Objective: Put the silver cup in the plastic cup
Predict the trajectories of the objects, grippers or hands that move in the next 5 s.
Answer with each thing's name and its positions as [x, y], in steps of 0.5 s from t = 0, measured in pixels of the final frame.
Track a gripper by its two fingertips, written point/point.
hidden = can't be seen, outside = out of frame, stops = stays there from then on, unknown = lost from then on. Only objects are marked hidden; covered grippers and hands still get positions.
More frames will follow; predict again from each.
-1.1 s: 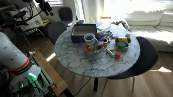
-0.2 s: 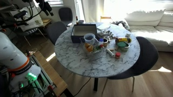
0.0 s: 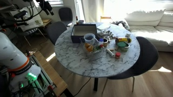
silver cup: [81, 24] [81, 24] [81, 24] [81, 24] [81, 24] [81, 24] [81, 24] [81, 23] [81, 19] [78, 15] [76, 13]
gripper: [54, 15]/[49, 15] [63, 12]/[58, 10] [73, 16]/[69, 13] [78, 19]/[76, 16] [81, 22]/[79, 19] [83, 23]/[81, 19] [83, 24]/[81, 22] [82, 24]/[82, 23] [83, 18]/[83, 18] [78, 13]/[78, 13] [75, 10]/[75, 10]

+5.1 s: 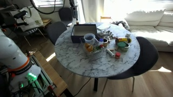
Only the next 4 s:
silver cup: [75, 13] [81, 15] [88, 20] [89, 25] [89, 29] [89, 34] [89, 35] [89, 37] [89, 39]
gripper: [75, 10]/[75, 10] [76, 12]/[77, 12] [84, 20]/[85, 20] [85, 26]/[85, 26] [85, 29]/[85, 29] [86, 34]/[86, 34] [87, 36]/[87, 36] [84, 33]/[87, 30] [72, 25]/[74, 20]

